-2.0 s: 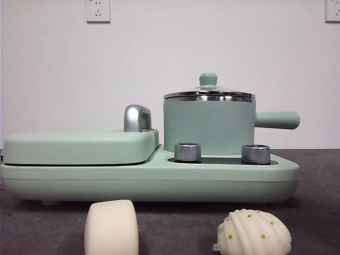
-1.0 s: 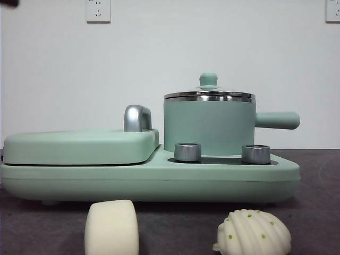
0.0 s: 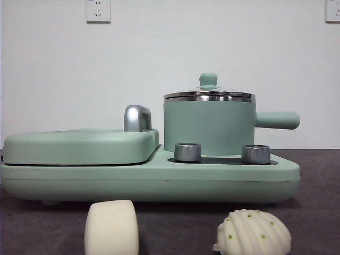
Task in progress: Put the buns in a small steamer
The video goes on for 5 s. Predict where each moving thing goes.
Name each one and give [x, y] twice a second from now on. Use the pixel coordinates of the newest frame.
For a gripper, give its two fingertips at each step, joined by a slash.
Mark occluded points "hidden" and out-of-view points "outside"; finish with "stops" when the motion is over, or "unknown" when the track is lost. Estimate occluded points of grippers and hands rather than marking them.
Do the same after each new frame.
glass lid with green knob: [209, 90] [209, 90] [209, 90] [209, 90] [209, 90] [209, 90] [209, 90] [209, 90] [208, 90] [194, 61] [135, 52]
left gripper: outside outside outside [116, 25]/[144, 2] [160, 66]/[197, 30] [184, 67]/[224, 50] [193, 88]/[221, 80] [199, 85]/[217, 81] [200, 85]/[217, 83] [185, 51]/[203, 50] [129, 43]/[144, 43]

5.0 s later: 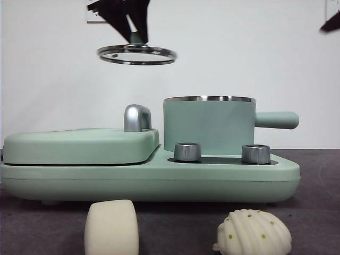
glass lid with green knob: [137, 52] [102, 57] [82, 58] stops
plain white bun: [112, 231] [112, 231] [112, 231] [110, 231] [165, 98] [200, 55] hidden hidden hidden hidden hidden
left gripper: [131, 43]/[146, 43] [97, 48]/[111, 49] [75, 50]/[91, 50] stops
right gripper: [287, 0]/[321, 30] [115, 42]/[204, 104] [46, 193]/[148, 196] [85, 233]/[133, 222] [146, 94]/[176, 88] [188, 67]/[208, 67] [185, 108]/[203, 108] [176, 100]/[210, 106] [180, 44]/[220, 57] [226, 34]/[280, 58] [234, 142]/[300, 148]

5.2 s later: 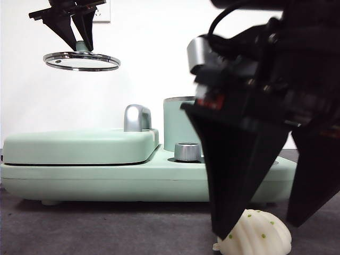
glass lid with green knob: [82, 59] [82, 59] [82, 59] [82, 59] [82, 59] [83, 59] [104, 57] [157, 47] [197, 37] [211, 60] [212, 79]
ridged bun with green specks: [253, 234] [249, 227] [227, 54] hidden hidden hidden hidden hidden hidden hidden hidden
left gripper: [76, 50]/[91, 51] [76, 50]/[91, 51] [76, 50]/[91, 51] [76, 50]/[91, 51] [76, 50]/[91, 51] [76, 50]/[92, 51] [96, 47]/[112, 47] [146, 34]/[165, 33] [182, 22]/[203, 19] [198, 48]/[219, 45] [201, 71]/[221, 69]
right gripper: [222, 238]/[293, 225] [238, 239]/[280, 221] [216, 55]/[244, 53] [216, 99]/[237, 99] [210, 108]/[237, 111] [198, 60]/[235, 67] outside outside outside outside outside

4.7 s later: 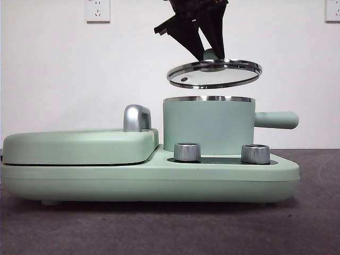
glass lid with green knob: [214, 72] [211, 82] [210, 89] stops
left gripper: [202, 61]/[222, 58] [201, 75]/[220, 74] [199, 85]/[222, 83] [186, 58]/[218, 49] [168, 14]/[205, 0] outside outside outside outside outside outside

